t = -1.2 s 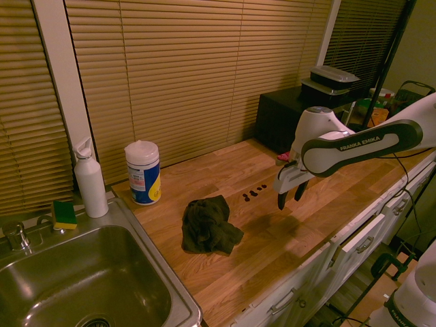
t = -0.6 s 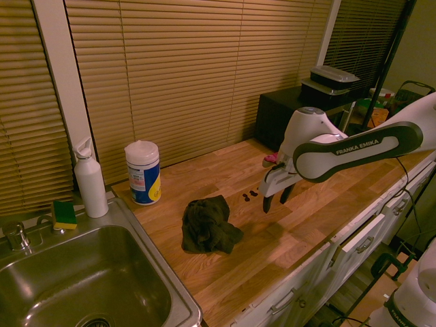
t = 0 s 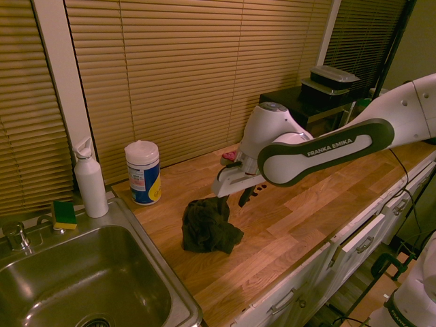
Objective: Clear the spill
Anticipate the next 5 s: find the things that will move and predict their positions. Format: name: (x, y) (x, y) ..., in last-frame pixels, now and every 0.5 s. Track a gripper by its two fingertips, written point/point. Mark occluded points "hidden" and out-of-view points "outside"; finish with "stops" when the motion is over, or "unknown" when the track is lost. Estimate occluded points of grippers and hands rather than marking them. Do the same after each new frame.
dark green cloth: (210, 226) (210, 226) (210, 226) (211, 226) (215, 222) (232, 204) (258, 189) (274, 182) (263, 187) (239, 199) (221, 212)
gripper: (245, 203)/(226, 210) (229, 218)/(210, 227) (225, 222)/(206, 230) (223, 220)/(210, 226) (226, 213)/(220, 216) (245, 196)/(238, 198) (268, 185)/(263, 186) (292, 176)/(287, 176) (265, 186)/(259, 187) (241, 198)/(235, 200) (222, 210)/(215, 212)

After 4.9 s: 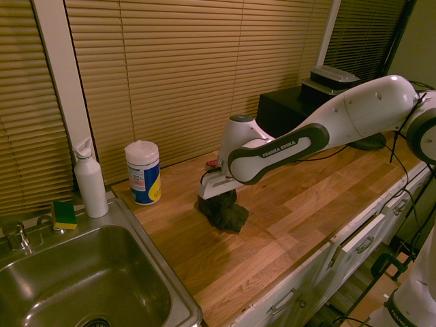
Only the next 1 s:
dark green cloth: (223, 210) (211, 223) (211, 223)
gripper: (224, 208)/(217, 211) (212, 221)/(205, 225) (212, 222)/(205, 225)

